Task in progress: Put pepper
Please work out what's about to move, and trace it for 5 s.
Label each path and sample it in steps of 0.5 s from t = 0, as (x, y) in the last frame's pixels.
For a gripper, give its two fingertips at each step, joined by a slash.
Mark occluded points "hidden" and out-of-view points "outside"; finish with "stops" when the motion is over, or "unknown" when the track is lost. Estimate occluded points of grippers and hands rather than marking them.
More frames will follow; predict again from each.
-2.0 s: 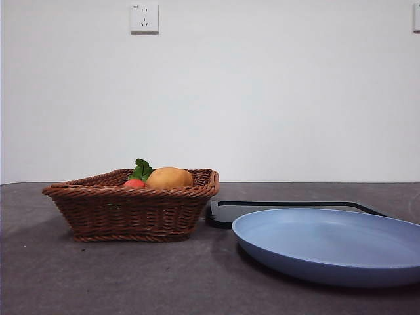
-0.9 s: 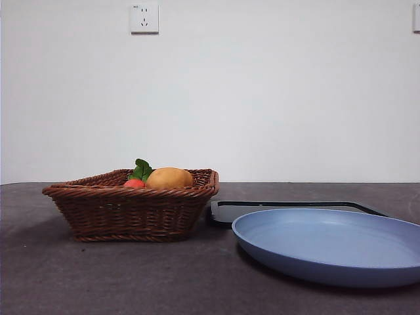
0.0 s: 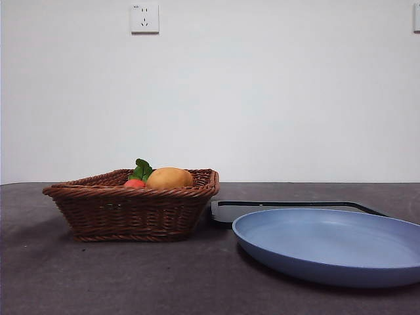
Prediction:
blue plate: (336, 247) (336, 247) (336, 247) (337, 209) (344, 95) (347, 77) (347, 77) (347, 77) (325, 98) (281, 140) (263, 161)
green pepper: hidden hidden hidden hidden hidden hidden hidden hidden (166, 171) (213, 128) (235, 135)
left gripper: outside outside outside outside (114, 138)/(146, 130) (116, 181)/(145, 176) (114, 208)/(144, 205) (122, 208)/(142, 208) (149, 181)/(164, 183) (193, 135)/(211, 140) (212, 140)/(233, 147)
right gripper: outside (385, 186)/(419, 190) (396, 240)/(419, 251) (406, 198)/(414, 205) (416, 86)/(419, 93) outside outside outside outside (332, 154)/(341, 159) (334, 155)/(343, 160)

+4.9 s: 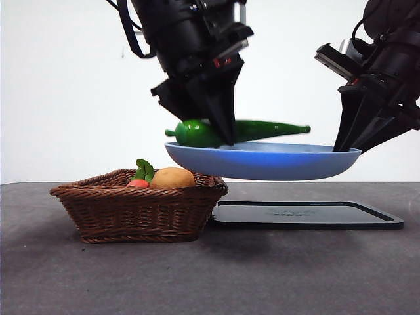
blue plate: (263, 161) (264, 165) (269, 160) (292, 180) (301, 195) (302, 203) stops
green pepper: (235, 133) (239, 154) (246, 147) (281, 172) (294, 190) (295, 197) stops
left gripper: (211, 138)/(232, 145) (214, 156)/(240, 162) (225, 93)/(251, 82) outside outside outside outside outside outside outside outside
right gripper: (334, 155)/(343, 160) (335, 157)/(344, 162) (337, 156)/(346, 160) (350, 178)/(358, 183) (354, 195)/(364, 200) (354, 163)/(376, 175) (364, 19)/(388, 35) outside outside outside outside

